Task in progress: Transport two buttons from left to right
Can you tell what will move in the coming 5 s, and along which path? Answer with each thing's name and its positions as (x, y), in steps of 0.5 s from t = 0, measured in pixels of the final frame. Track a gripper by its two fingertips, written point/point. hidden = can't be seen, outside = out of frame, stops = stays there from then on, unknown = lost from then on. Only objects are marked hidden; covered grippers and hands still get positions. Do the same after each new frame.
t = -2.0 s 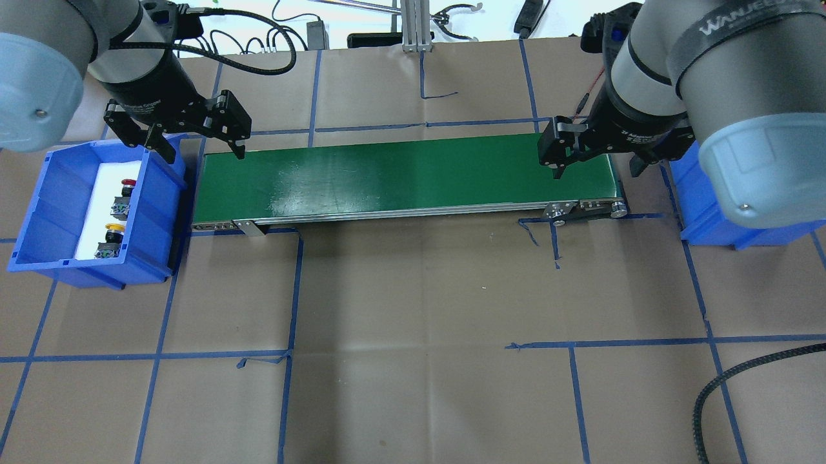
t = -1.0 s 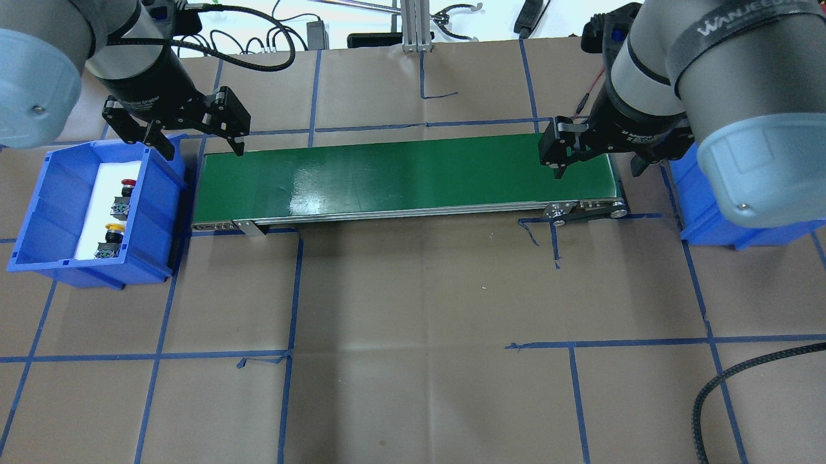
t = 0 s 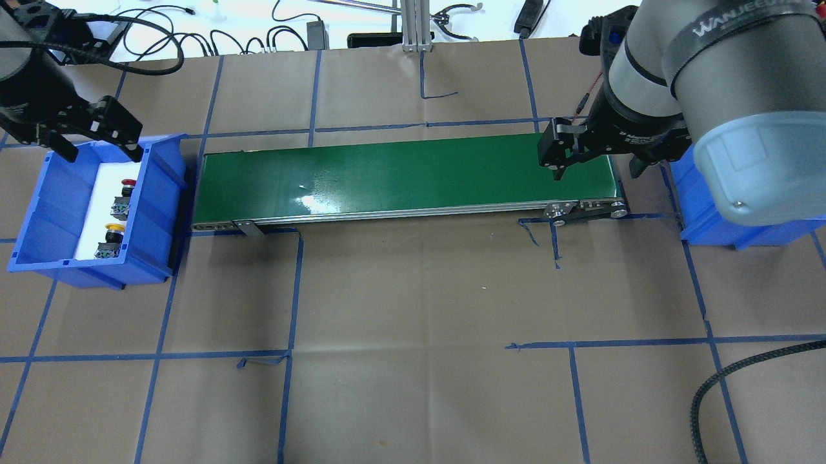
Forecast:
yellow-capped push button: (111, 241) (111, 241) (111, 241) (111, 241) (111, 241) (111, 241) (111, 241) (107, 238) (78, 209) (57, 168) (83, 129)
robot's left gripper: (76, 157)/(137, 157) outside/(52, 184) (1, 205)/(56, 204) (35, 231)/(86, 228) (58, 240)/(105, 237) (85, 252)/(130, 250) (93, 256)/(135, 254) (102, 252)/(122, 251) (79, 225)/(99, 224) (36, 182)/(57, 180) (71, 132)/(92, 132)

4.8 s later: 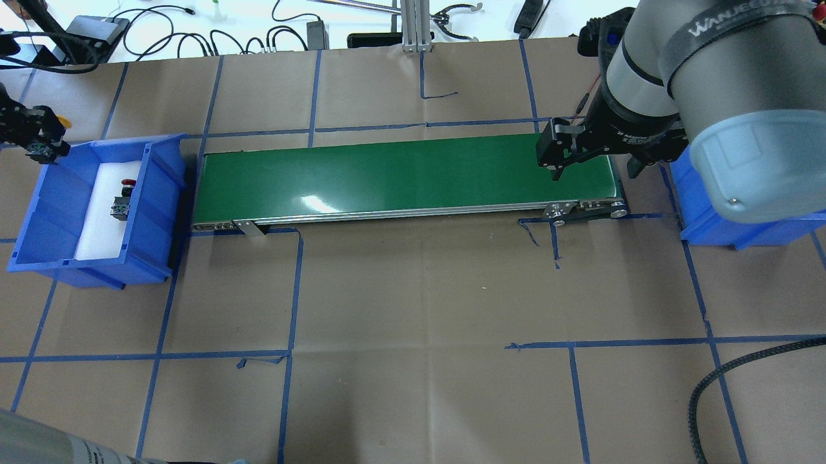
yellow-capped push button: (49, 140) (124, 116) (177, 136) (228, 161) (241, 168) (250, 172) (262, 172) (273, 171) (285, 170) (296, 169) (307, 168)
robot's left gripper: (42, 152)/(64, 152) (116, 123)/(138, 122) (196, 139)/(217, 137) (225, 172)/(245, 169) (232, 182)/(251, 178) (216, 170)/(254, 163) (183, 129)/(233, 122) (154, 100)/(207, 94) (99, 106)/(152, 101) (37, 131)/(88, 127) (49, 147)/(97, 143)

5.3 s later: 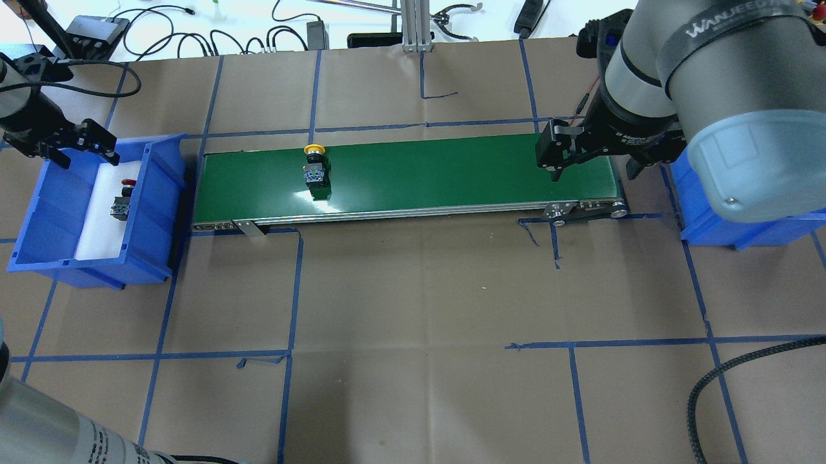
yellow-capped push button: (315, 168) (326, 166) (338, 166) (349, 165) (360, 163) (371, 162) (384, 162) (395, 161) (406, 160) (418, 159) (429, 159)
red-capped push button: (124, 200) (124, 200) (124, 200) (124, 199) (118, 194) (106, 182) (70, 160) (64, 151) (106, 145) (144, 150) (181, 157)
robot's left gripper: (68, 163)/(114, 160) (91, 191)/(135, 189) (100, 199)/(143, 196) (105, 199)/(142, 197) (114, 195)/(133, 193) (97, 179)/(116, 178) (60, 158)/(81, 156) (54, 148)/(75, 147) (96, 143)/(118, 141) (155, 139)/(177, 137) (185, 152)/(206, 150)

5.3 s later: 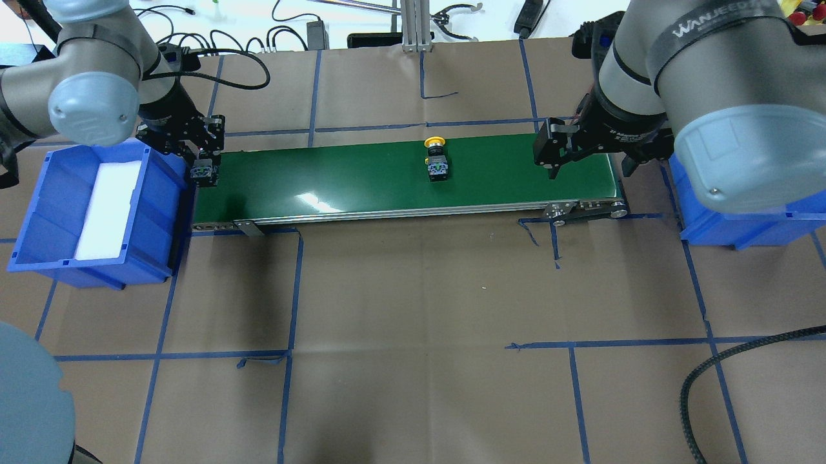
yellow-capped push button: (436, 159) (447, 158) (457, 157) (468, 156) (479, 156) (490, 156) (500, 155) (511, 154) (522, 153) (534, 148) (600, 130)
red-capped push button: (205, 161) (214, 167) (222, 174) (230, 180) (241, 180) (252, 180) (263, 180) (274, 179) (284, 179) (294, 178) (304, 178)
robot's left gripper: (195, 162)/(216, 160) (207, 174)/(227, 172) (210, 177)/(230, 175) (196, 173)/(238, 169) (183, 157)/(232, 152) (184, 151)/(238, 143) (176, 166)/(237, 157) (175, 170)/(236, 159) (174, 165)/(236, 154) (181, 164)/(243, 153) (183, 162)/(246, 152)
robot's right gripper: (554, 172)/(621, 170) (541, 151)/(602, 150) (533, 126)/(591, 125) (529, 120)/(585, 119) (522, 137)/(573, 136) (511, 137)/(561, 138) (501, 131)/(548, 133) (499, 140)/(546, 142) (501, 147)/(545, 148) (519, 153)/(541, 153) (564, 123)/(588, 124)

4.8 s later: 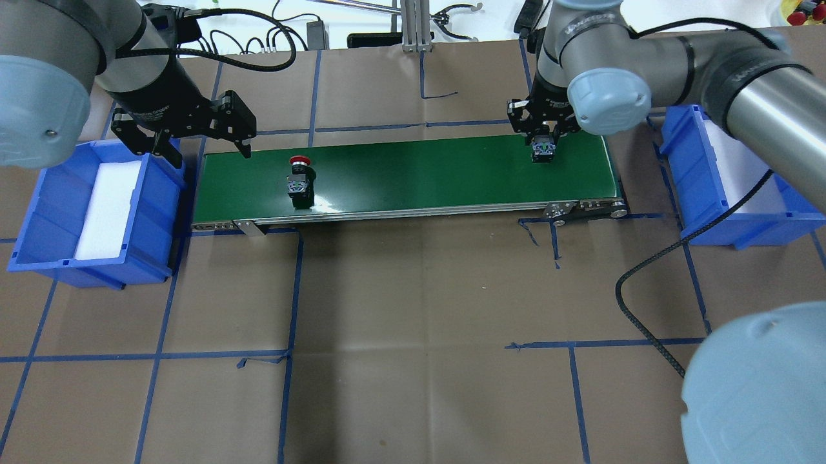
yellow-capped push button: (542, 140) (668, 119) (788, 128) (791, 147) (764, 175) (752, 190) (745, 194) stops
red-capped push button: (299, 178) (309, 178) (318, 177) (327, 176) (337, 175) (348, 175) (358, 175) (369, 174) (380, 173) (391, 172) (402, 171)
robot's right gripper: (531, 141)/(554, 141) (645, 114)/(671, 114) (784, 124)/(812, 121) (772, 145)/(797, 142) (747, 173)/(771, 171) (736, 190)/(759, 189) (731, 197)/(754, 197) (724, 197)/(761, 197) (727, 185)/(778, 185) (748, 137)/(805, 134) (687, 89)/(750, 91)

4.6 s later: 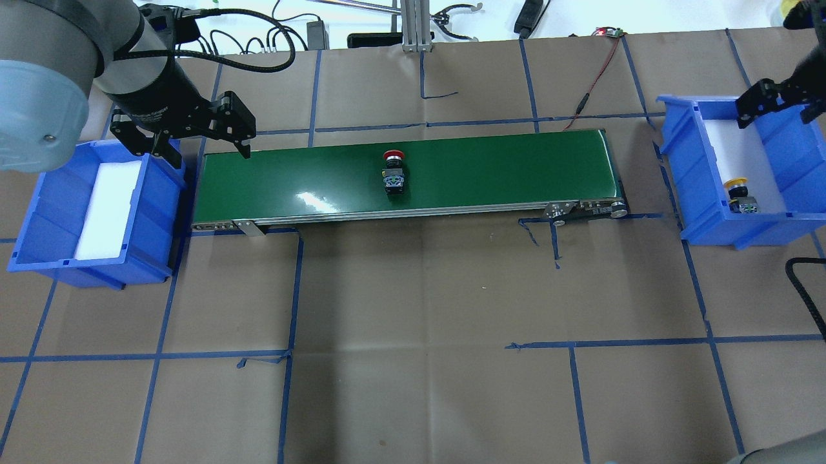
red-capped push button: (394, 171) (405, 171) (417, 170) (429, 170) (440, 169) (452, 168) (464, 167) (475, 166) (486, 166) (499, 165) (512, 164)
robot's right gripper: (742, 120)/(801, 117) (658, 89)/(721, 92) (579, 98)/(639, 100) (551, 93)/(609, 96) (538, 105)/(591, 110) (526, 116)/(576, 123) (519, 126)/(567, 133) (507, 136)/(554, 144) (497, 143)/(544, 150) (491, 148)/(537, 154) (498, 156)/(544, 159)

